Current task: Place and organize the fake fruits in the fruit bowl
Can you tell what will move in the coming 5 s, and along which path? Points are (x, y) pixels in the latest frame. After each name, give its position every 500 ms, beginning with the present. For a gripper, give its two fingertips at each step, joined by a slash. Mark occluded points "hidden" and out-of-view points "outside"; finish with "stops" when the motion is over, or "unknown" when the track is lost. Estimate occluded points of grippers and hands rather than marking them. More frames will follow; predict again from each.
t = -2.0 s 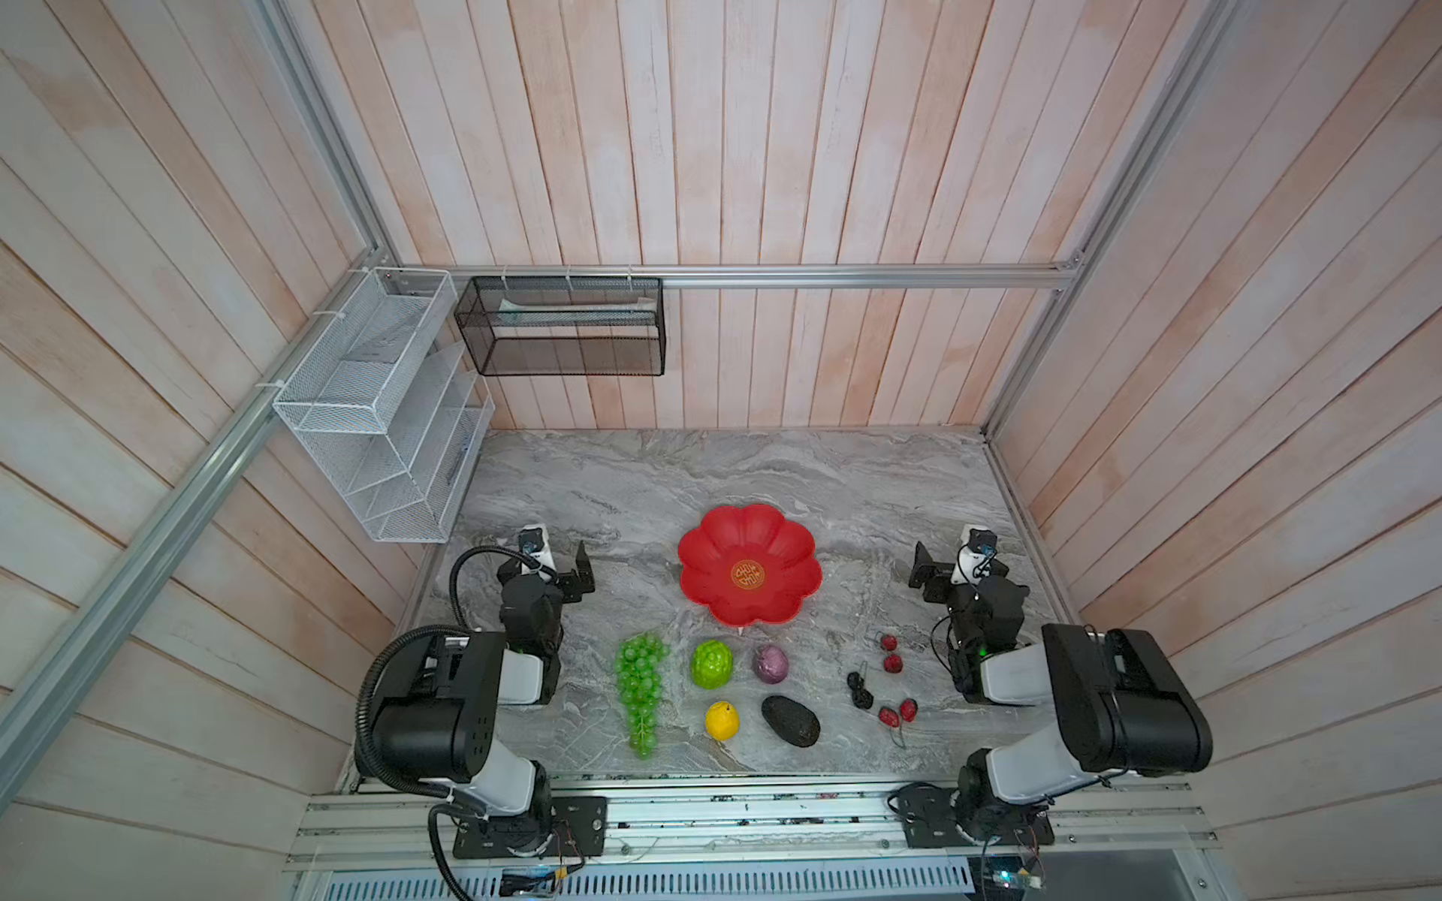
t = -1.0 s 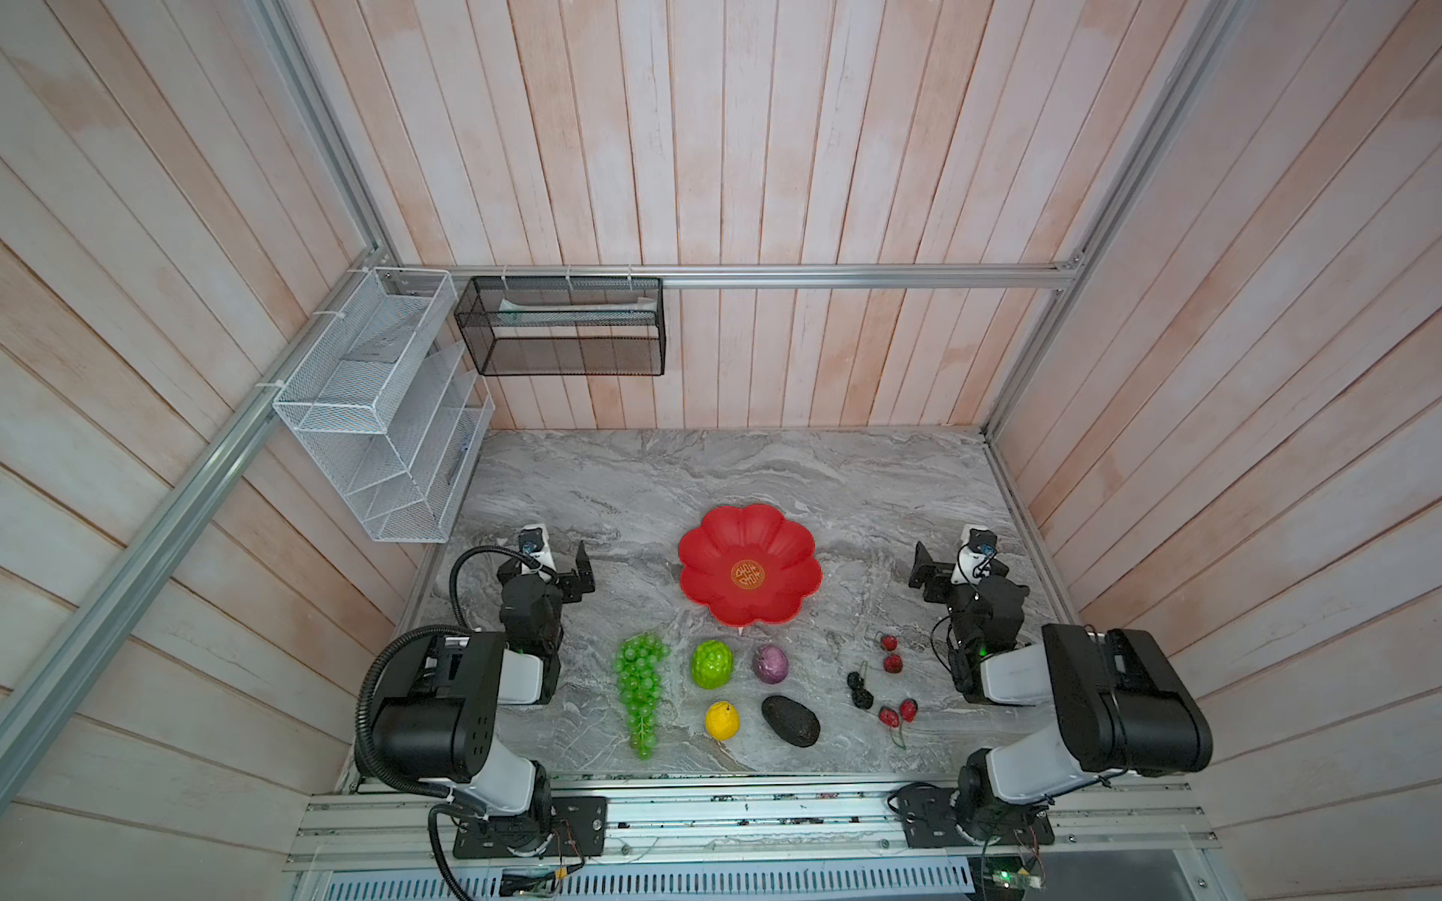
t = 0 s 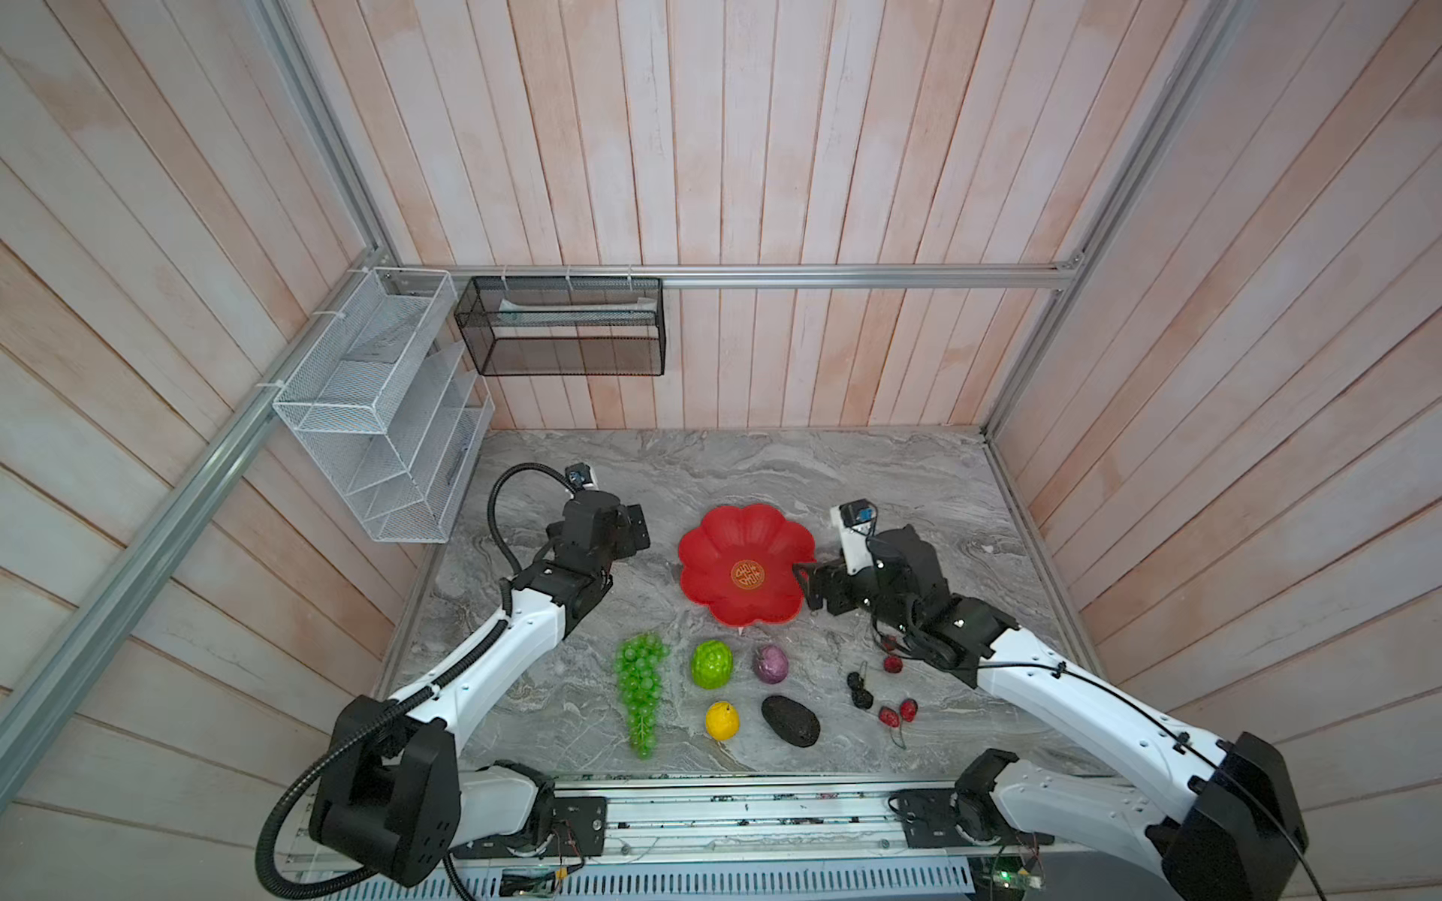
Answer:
purple round fruit: (771, 662) (771, 662) (771, 662) (771, 662) hidden hidden (764, 556) stops
robot's left gripper: (578, 523)/(633, 511) (580, 545)/(634, 530) (586, 546)/(639, 532) (587, 555)/(640, 541) (587, 554)/(639, 539) (587, 556)/(638, 540) (585, 569)/(637, 550) (585, 572)/(636, 553) (586, 574)/(638, 555) (620, 574)/(671, 562) (682, 622)/(734, 631)
robot's right gripper: (795, 566)/(839, 553) (742, 659)/(781, 634) (748, 673)/(783, 648) (750, 670)/(780, 648) (758, 671)/(777, 657) (766, 591)/(786, 583) (748, 560)/(766, 553) (739, 558)/(758, 551) (735, 557)/(760, 547) (734, 533)/(764, 519) (770, 531)/(802, 519)

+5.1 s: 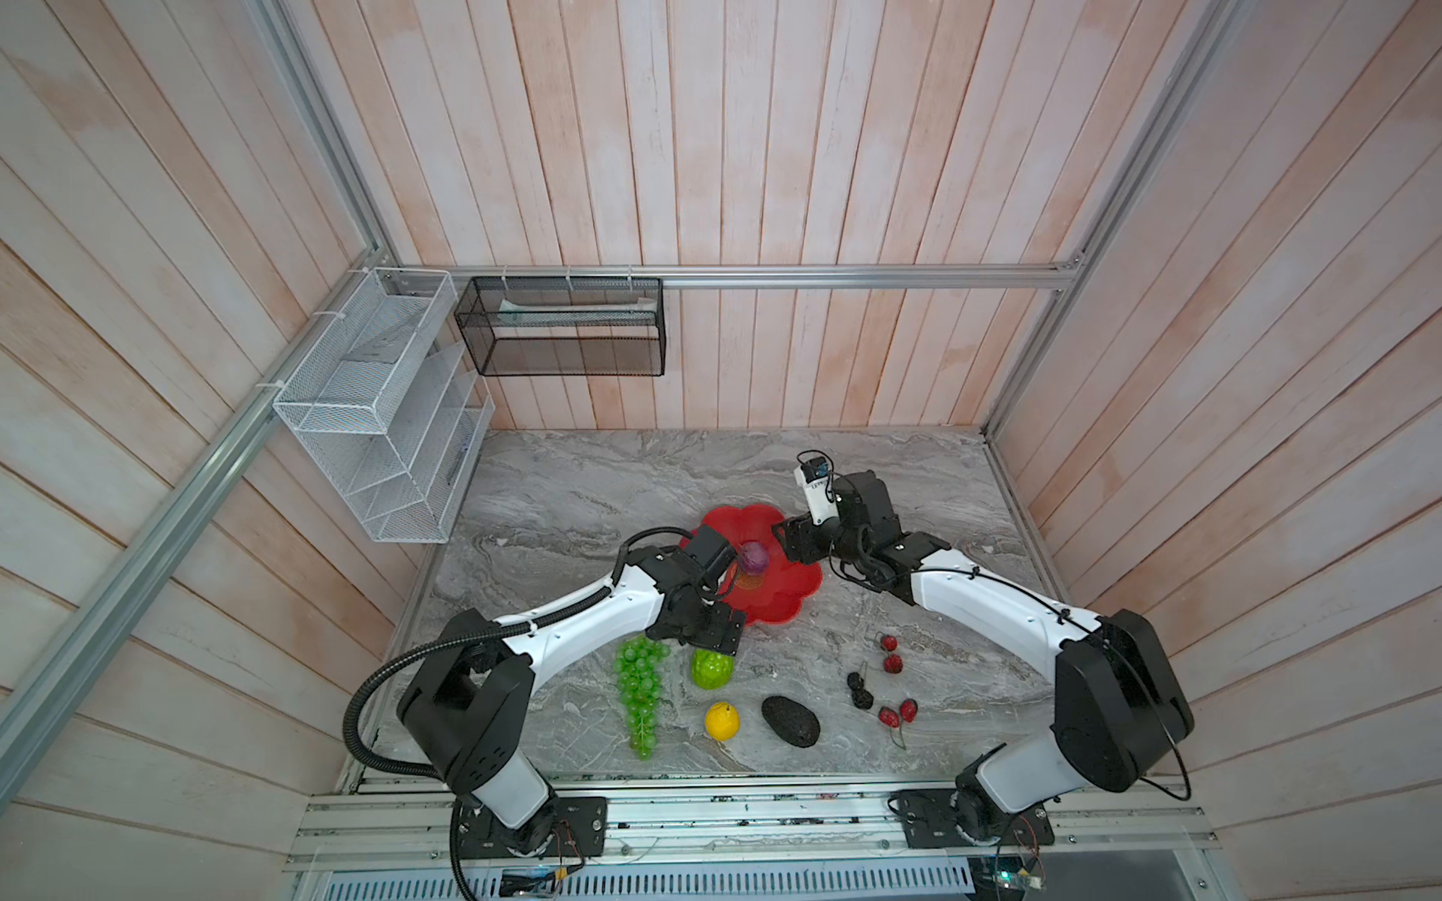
green round fruit: (712, 662) (712, 662) (712, 664) (708, 658) (719, 588) (718, 560) (717, 554) (725, 553) stops
robot's left gripper: (684, 632)/(736, 644) (686, 651)/(735, 667) (699, 658)/(733, 670) (696, 650)/(731, 661) (712, 566)/(746, 573) (696, 547)/(727, 550) (703, 545)/(734, 547) (710, 546)/(741, 547) (713, 544)/(751, 546) (709, 536)/(749, 538) (670, 542)/(713, 542)
robot's right gripper: (772, 528)/(805, 517) (775, 529)/(808, 519) (777, 534)/(810, 524) (778, 531)/(812, 521) (782, 527)/(815, 518) (789, 536)/(822, 527) (790, 540)/(822, 530) (790, 540)/(823, 531) (790, 541)/(824, 532) (791, 548)/(824, 539) (755, 647)/(787, 626)

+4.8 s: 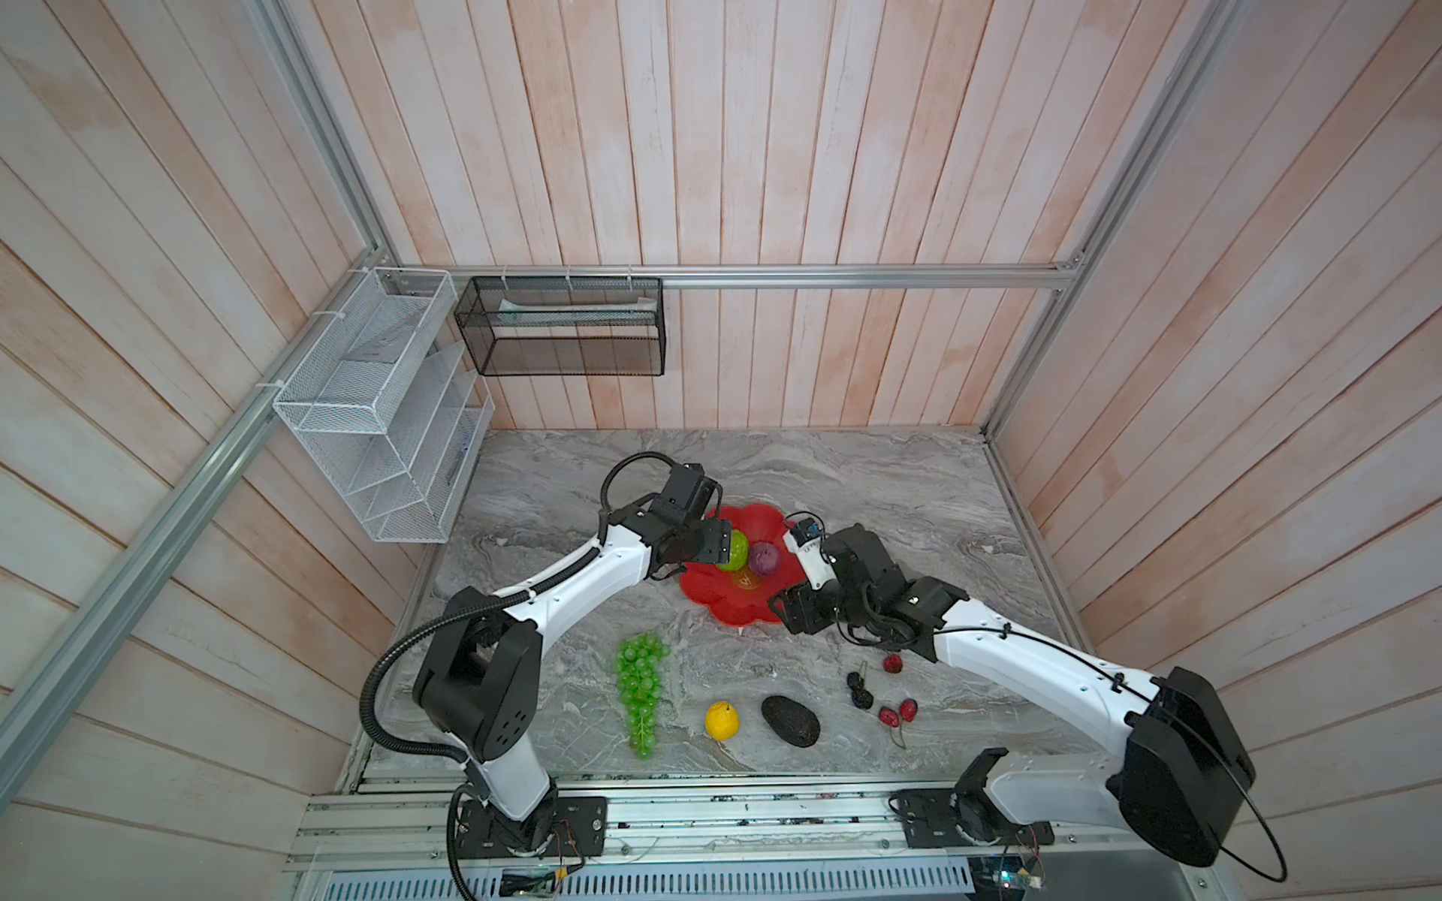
dark avocado: (791, 721) (791, 721) (791, 722) (788, 697) (772, 583) (766, 579) stops
robot's left gripper: (684, 539)/(726, 541) (653, 542)/(696, 538) (652, 543)/(695, 538) (652, 543)/(695, 538) (642, 553)/(685, 546) (637, 565)/(680, 556) (635, 569)/(678, 560) (632, 573)/(676, 564) (629, 570)/(673, 561) (652, 577)/(698, 571) (704, 653)/(750, 665)
robot's right gripper: (769, 602)/(801, 587) (760, 699)/(793, 673) (775, 737)/(800, 716) (769, 704)/(790, 687) (751, 583)/(772, 569) (749, 583)/(769, 569) (748, 583)/(768, 569) (746, 587)/(766, 573) (744, 594)/(768, 575) (740, 580)/(769, 558) (758, 558)/(790, 540)

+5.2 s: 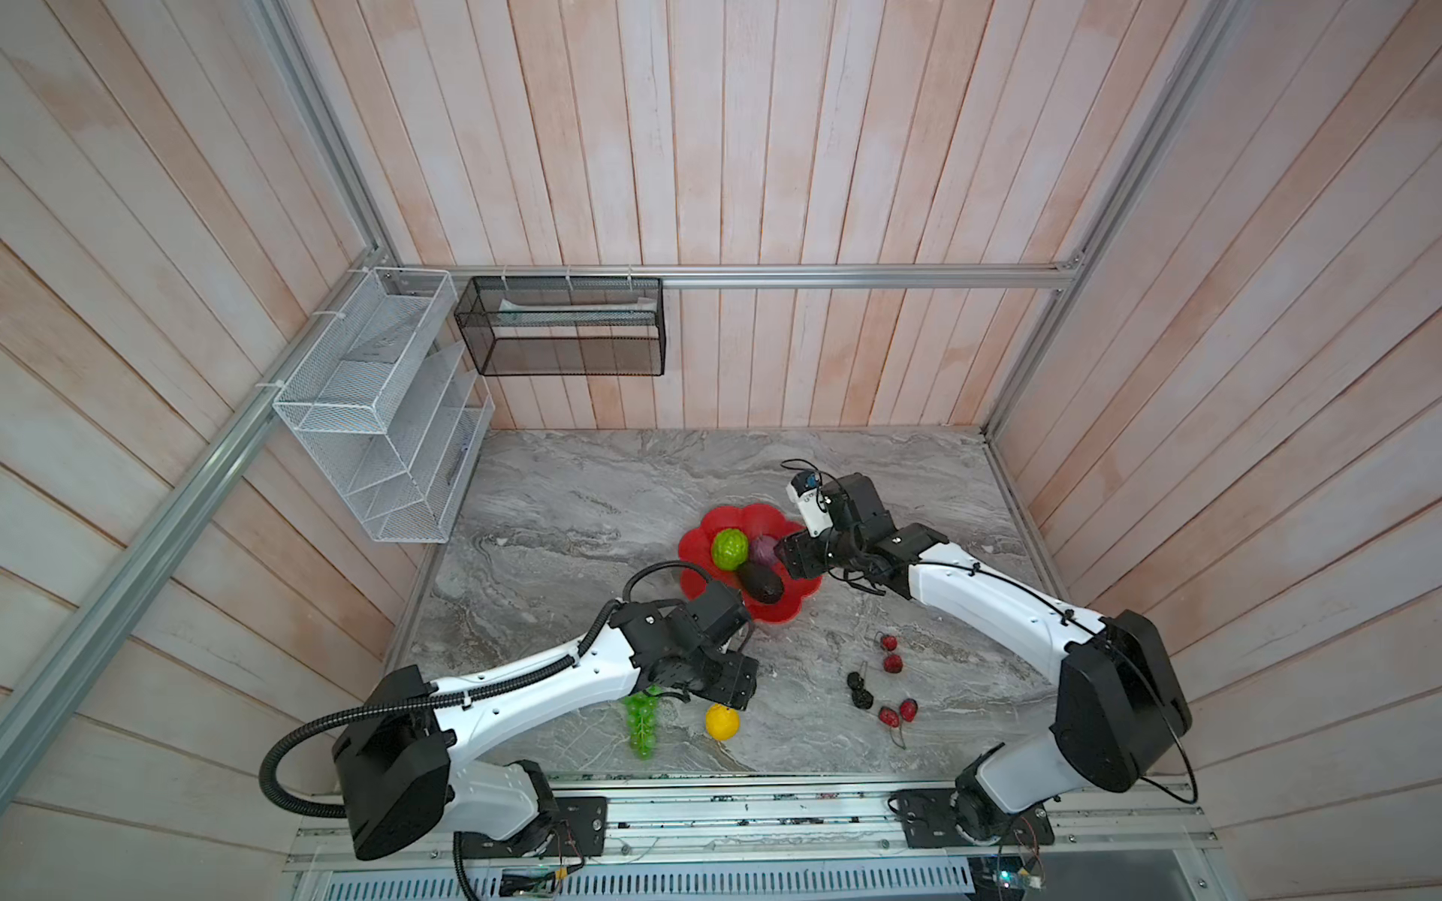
yellow lemon: (721, 721) (721, 721) (721, 721) (717, 687) hidden hidden hidden hidden (735, 586) stops
robot's left gripper: (707, 676)/(753, 691) (702, 710)/(742, 725) (709, 717)/(735, 727) (708, 686)/(734, 691) (711, 575)/(736, 576) (716, 584)/(738, 586) (718, 580)/(747, 582) (715, 568)/(753, 571) (666, 588)/(701, 588) (617, 625)/(657, 617) (626, 630)/(651, 622)
robot's right gripper: (774, 551)/(808, 537) (776, 547)/(809, 536) (772, 550)/(804, 538) (773, 548)/(804, 537) (775, 551)/(806, 540) (781, 555)/(812, 544) (782, 557)/(813, 546) (781, 557)/(813, 546) (760, 557)/(790, 544) (746, 570)/(775, 557) (743, 568)/(770, 555)

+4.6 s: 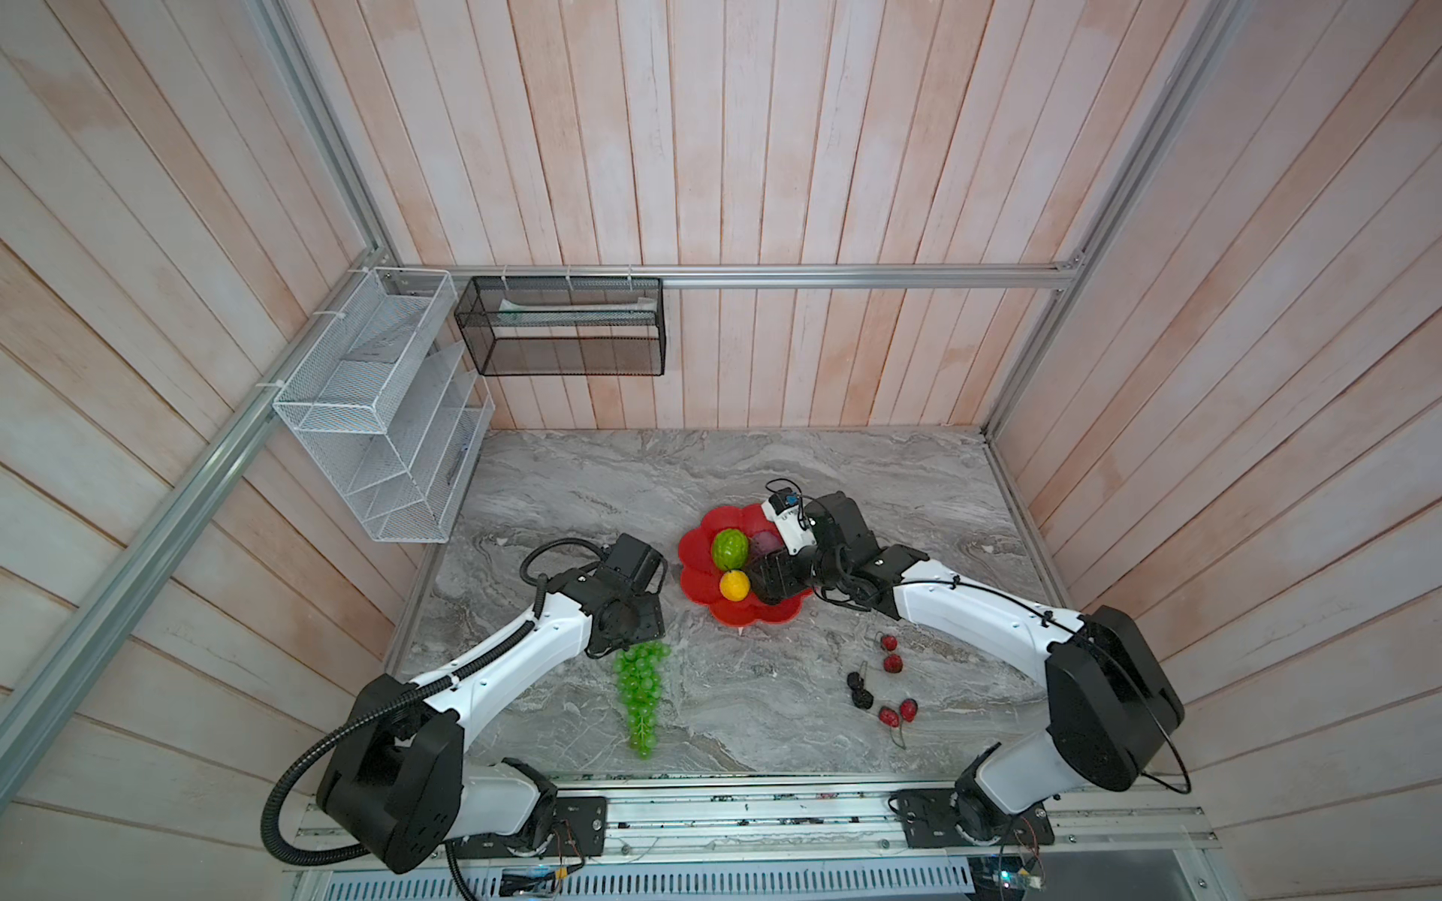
green grape bunch: (640, 687) (640, 687) (640, 687) (640, 687) (640, 689) (640, 689) (642, 684) (664, 630) (721, 578) (754, 571) (754, 576)
robot's left gripper: (614, 633)/(654, 624) (629, 629)/(653, 622) (642, 625)/(648, 623) (643, 625)/(643, 625) (631, 630)/(652, 626) (643, 632)/(650, 632) (648, 624)/(649, 624) (662, 589)/(662, 589) (722, 542)/(723, 542) (760, 528)/(760, 528) (764, 536)/(764, 536)
robot's right gripper: (745, 569)/(773, 557) (743, 568)/(770, 555) (742, 569)/(768, 556) (740, 566)/(767, 553) (740, 566)/(766, 553) (739, 566)/(765, 553) (740, 564)/(765, 551) (744, 554)/(770, 541) (751, 543)/(778, 530) (771, 536)/(799, 525) (792, 525)/(823, 514)

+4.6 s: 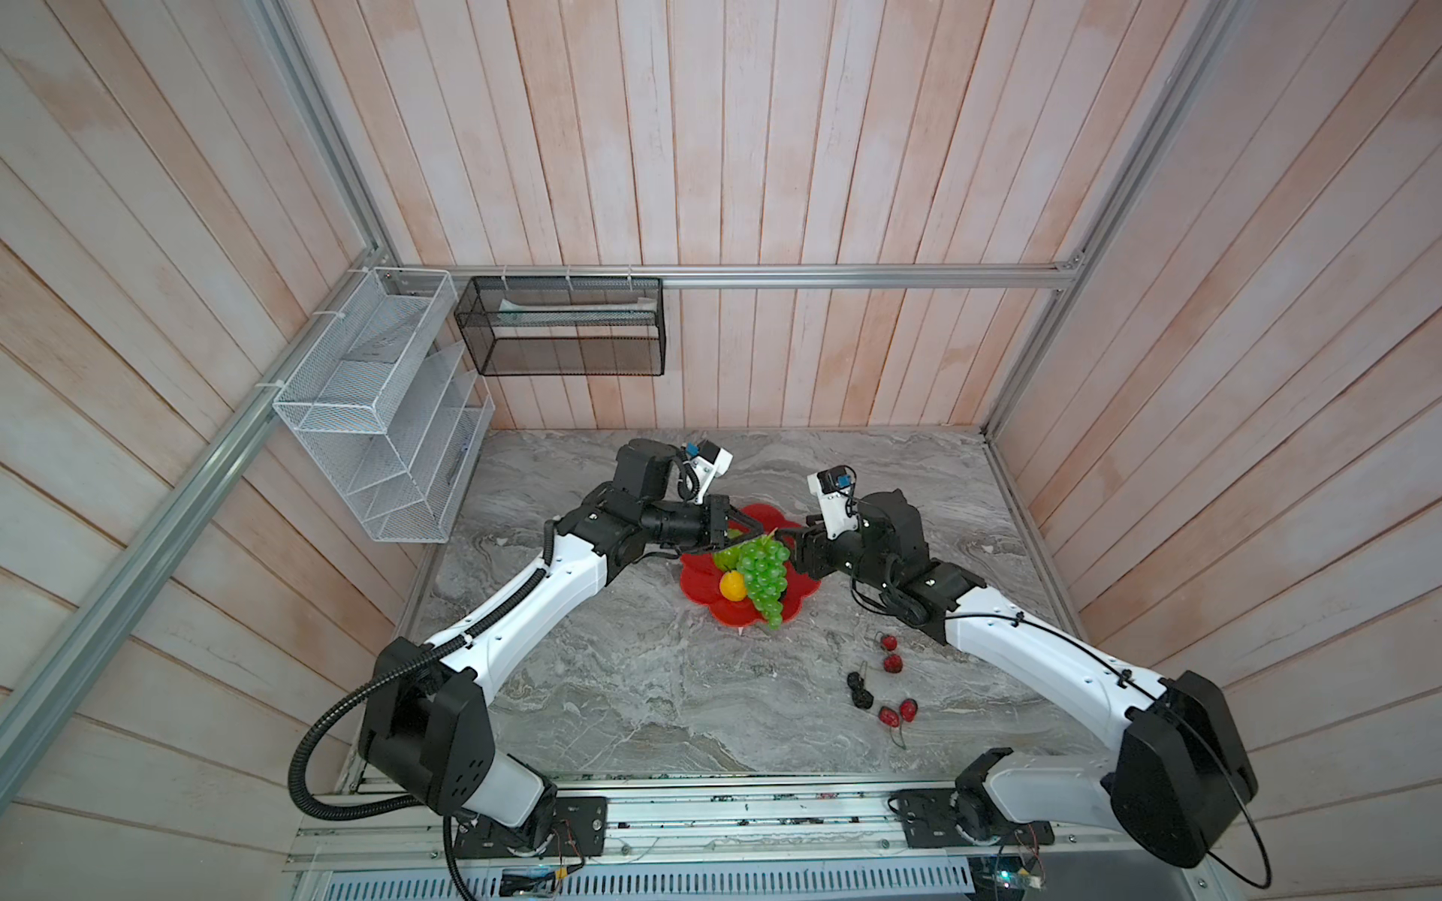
green grape bunch: (759, 572) (753, 577) (747, 583) (733, 588) (719, 587) stops
robot's left gripper: (761, 530)/(761, 530) (764, 538)/(765, 538) (757, 559)/(757, 559) (735, 559)/(736, 559) (716, 558)/(716, 558) (706, 555)/(707, 555) (706, 548)/(707, 547) (705, 550)/(708, 548) (700, 542)/(711, 537) (670, 535)/(684, 532) (683, 563)/(685, 563)
robot's right gripper: (776, 532)/(804, 521) (793, 526)/(824, 514) (789, 531)/(821, 520) (771, 544)/(798, 533) (751, 561)/(776, 549) (743, 577)/(763, 566) (736, 595)/(754, 584) (731, 599)/(750, 588) (731, 592)/(750, 581) (743, 569)/(764, 558) (816, 548)/(840, 546)

